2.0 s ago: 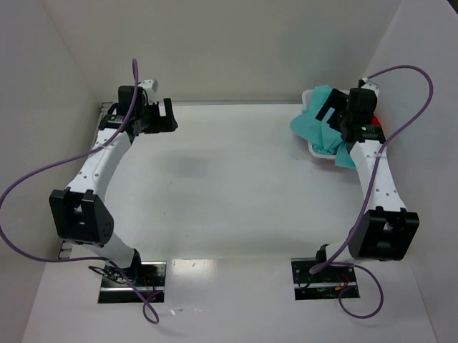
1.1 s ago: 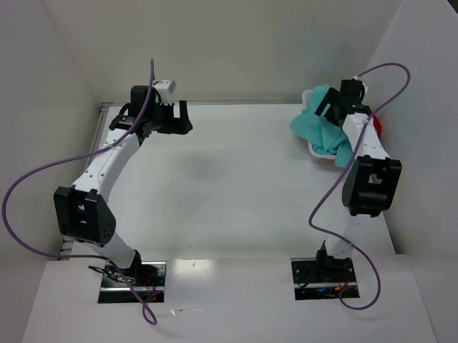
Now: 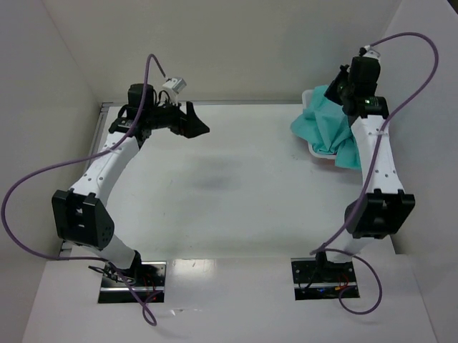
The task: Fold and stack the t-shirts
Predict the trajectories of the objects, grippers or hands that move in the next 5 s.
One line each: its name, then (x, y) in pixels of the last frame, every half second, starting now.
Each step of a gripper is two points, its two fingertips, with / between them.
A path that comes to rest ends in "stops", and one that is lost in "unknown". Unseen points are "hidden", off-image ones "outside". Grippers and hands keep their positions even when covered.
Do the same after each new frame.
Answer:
teal t-shirt: (331, 126) (332, 129) (333, 129) (333, 126) (333, 123) (334, 126) (336, 136) (339, 148) stops
green t-shirt: hidden hidden hidden hidden (313, 114) (312, 113) (314, 114) (320, 121) stops
robot's left gripper: (196, 123)/(210, 129) (214, 126)/(225, 137) (206, 128)/(220, 139) (208, 135)/(221, 143) (214, 136)/(225, 146) (226, 123)/(233, 135) (221, 128)/(230, 140) (223, 135)/(233, 143) (224, 135)/(233, 144) (221, 139)/(230, 148) (220, 138)/(230, 148)
robot's right gripper: (327, 90)/(327, 90) (297, 93)/(319, 100) (304, 127)/(327, 130) (318, 130)/(318, 130) (325, 99)/(325, 99) (329, 79)/(329, 79) (360, 86)/(360, 86) (324, 118)/(340, 124) (333, 87)/(355, 96) (319, 126)/(336, 133) (331, 123)/(331, 123)

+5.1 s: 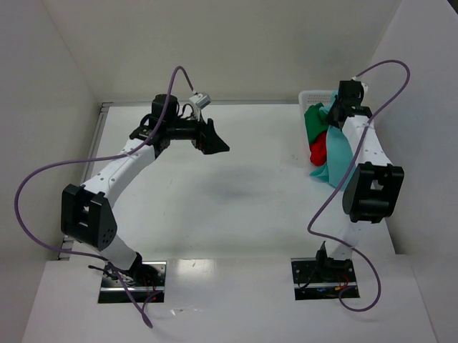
teal t-shirt: (339, 147) (330, 127) (292, 111) (263, 122) (274, 123) (257, 125) (244, 120) (232, 126) (222, 154) (214, 184) (204, 186)
robot's left gripper: (220, 138)/(230, 148) (231, 142)/(237, 152) (260, 130)/(264, 145) (259, 142)/(259, 142) (249, 125)/(262, 137) (262, 143)/(262, 143) (201, 86)/(201, 86) (191, 91)/(191, 91) (170, 119)/(170, 119) (184, 148)/(184, 148) (184, 149)/(184, 149)
robot's right gripper: (333, 122)/(333, 122) (342, 67)/(342, 67) (297, 54)/(297, 54) (277, 67)/(277, 67) (278, 69)/(278, 69) (279, 71)/(279, 71) (275, 74)/(275, 74) (278, 74)/(278, 74) (265, 122)/(265, 122) (255, 153)/(256, 154) (254, 149)/(269, 155)

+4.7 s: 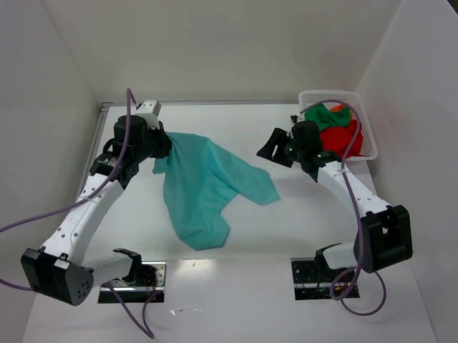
teal t-shirt: (206, 185) (202, 187) (195, 184) (196, 186) (199, 185) (209, 178) (218, 171) (218, 170) (219, 169) (220, 168) (223, 163)
robot's left gripper: (174, 143)/(174, 143) (186, 155)/(186, 155) (160, 146)/(160, 146) (143, 151)/(164, 144) (147, 149)/(168, 144) (179, 170)/(198, 169) (205, 201)/(224, 203) (205, 216)/(226, 217) (209, 225)/(229, 225) (214, 222)/(221, 222) (209, 212)/(209, 212)
robot's right gripper: (258, 153)/(270, 158) (248, 155)/(264, 161) (251, 160)/(266, 164) (252, 163)/(265, 167) (254, 164)/(262, 166) (259, 144)/(259, 144) (269, 116)/(269, 116) (272, 112)/(272, 112) (275, 117)/(275, 117) (277, 118)/(277, 118) (279, 120)/(279, 120)

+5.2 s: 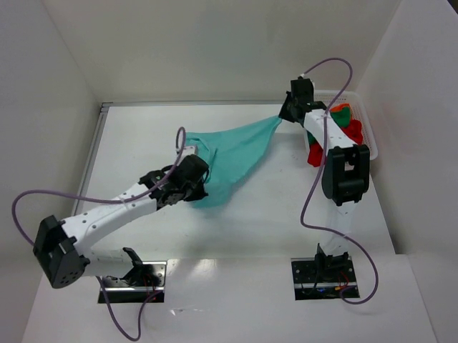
teal t-shirt: (225, 159) (233, 162) (233, 172) (233, 176) (233, 177) (233, 177) (233, 177) (232, 177) (231, 158) (228, 132) (218, 144)
robot's left gripper: (204, 192)/(204, 192) (190, 183)/(190, 183) (206, 215)/(206, 215) (203, 227)/(215, 227) (195, 228)/(212, 225) (190, 227)/(206, 222) (189, 220)/(200, 216) (196, 218)/(196, 218) (180, 163)/(180, 163) (134, 115)/(134, 115) (70, 112)/(70, 112)
robot's right gripper: (283, 116)/(283, 116) (289, 108)/(289, 108) (287, 121)/(287, 121) (287, 122)/(287, 122) (287, 122)/(287, 122) (287, 123)/(287, 123) (287, 123)/(287, 123) (287, 123)/(287, 123) (288, 118)/(288, 118) (326, 73)/(326, 73) (369, 97)/(369, 97)

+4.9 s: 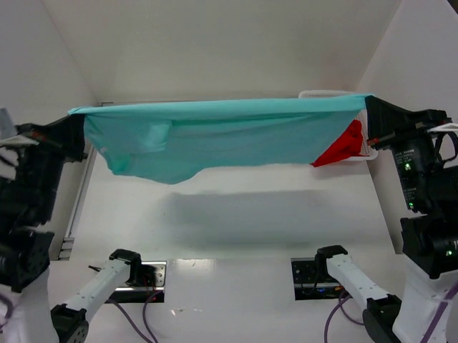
teal t-shirt: (218, 136) (217, 183) (208, 190) (205, 177) (203, 159) (203, 155) stops
robot's left gripper: (81, 108)/(81, 108) (107, 112)/(107, 112) (143, 144)/(143, 144) (146, 133)/(146, 133) (151, 119)/(151, 119) (149, 111)/(149, 111) (147, 119)/(160, 113) (157, 131)/(167, 127) (155, 130)/(168, 125) (156, 124)/(167, 119) (161, 132)/(172, 127)
robot's right gripper: (369, 92)/(369, 92) (327, 97)/(327, 97) (283, 136)/(283, 136) (273, 122)/(273, 122) (273, 108)/(273, 108) (275, 105)/(275, 105) (274, 107)/(274, 107) stops

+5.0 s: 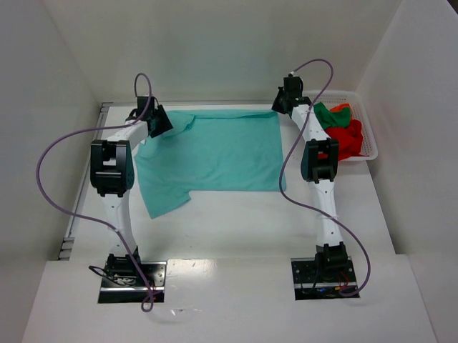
teal t-shirt: (205, 155) (205, 155) (205, 155) (205, 155) (205, 149) (206, 150) (207, 156) (208, 160) (209, 163) stops
robot's left gripper: (161, 132)/(172, 127) (160, 134)/(170, 129) (163, 134)/(168, 131) (165, 130)/(165, 130) (150, 88)/(150, 88) (147, 96)/(147, 96) (146, 114)/(146, 114) (146, 122)/(146, 122) (146, 136)/(146, 136) (147, 142)/(147, 142) (147, 147)/(147, 147)
robot's right gripper: (274, 108)/(274, 108) (274, 108)/(274, 108) (274, 108)/(274, 108) (275, 107)/(275, 107) (277, 103)/(277, 103) (277, 107)/(277, 107) (283, 102)/(283, 102) (285, 113)/(285, 113) (286, 129)/(286, 129) (285, 143)/(285, 143) (284, 147)/(284, 147)

